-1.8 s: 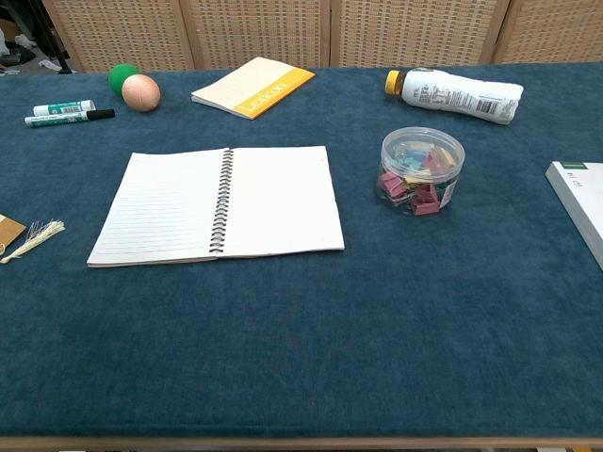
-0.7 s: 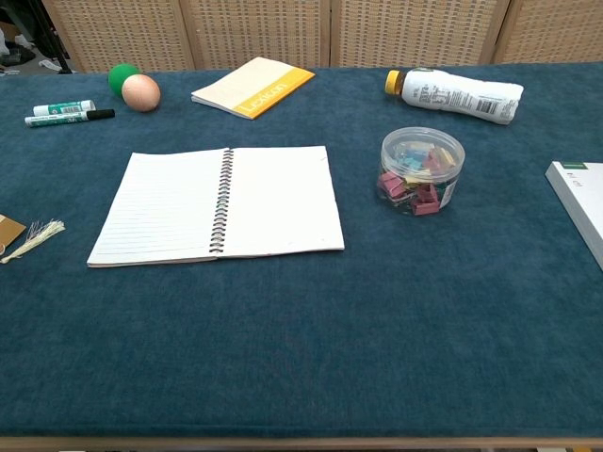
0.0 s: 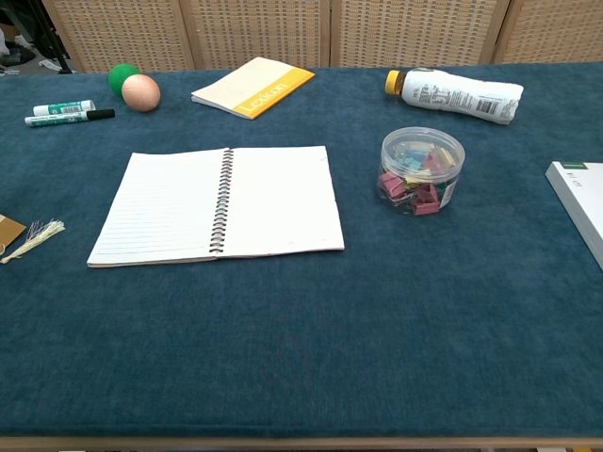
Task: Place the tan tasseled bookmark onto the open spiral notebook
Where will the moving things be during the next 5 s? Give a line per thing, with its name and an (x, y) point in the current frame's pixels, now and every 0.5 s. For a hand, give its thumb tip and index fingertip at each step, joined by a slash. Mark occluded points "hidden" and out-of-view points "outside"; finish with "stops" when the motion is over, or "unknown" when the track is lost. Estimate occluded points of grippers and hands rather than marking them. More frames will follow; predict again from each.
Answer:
tan tasseled bookmark: (11, 234) (11, 234) (10, 237) (9, 237) (9, 207) (78, 187) (212, 199) (251, 202) (259, 203) (265, 203) (272, 200)
robot hand: outside outside outside outside outside (52, 198)/(126, 140) (177, 208)/(242, 169) (221, 206)/(281, 179) (231, 205)/(289, 184) (237, 208)/(293, 186) (245, 207)/(299, 184)

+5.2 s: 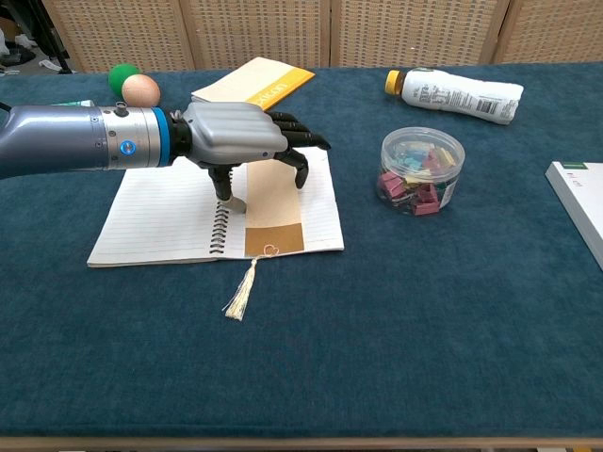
tan tasseled bookmark: (272, 202) (286, 190) (287, 193) (288, 202) (288, 202) (288, 202) (288, 202) (277, 200) (275, 200) (272, 202) (268, 203)
robot hand: (245, 209)/(300, 187) (261, 194)/(318, 176) (261, 197)/(321, 173) (253, 201)/(330, 158) (261, 211)/(341, 155) (243, 248)/(316, 192) (247, 261)/(317, 208) (232, 261)/(302, 209) (227, 268)/(300, 217) (219, 272)/(294, 221) (212, 275)/(289, 224)

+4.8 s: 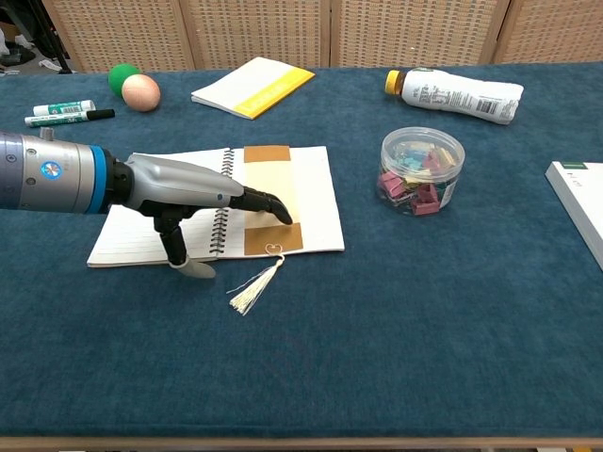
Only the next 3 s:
robot hand: (214, 274)/(290, 223) (210, 275)/(287, 225) (207, 272)/(284, 221) (203, 278)/(283, 228) (195, 292)/(279, 243) (189, 294)/(276, 246) (187, 292)/(274, 244)

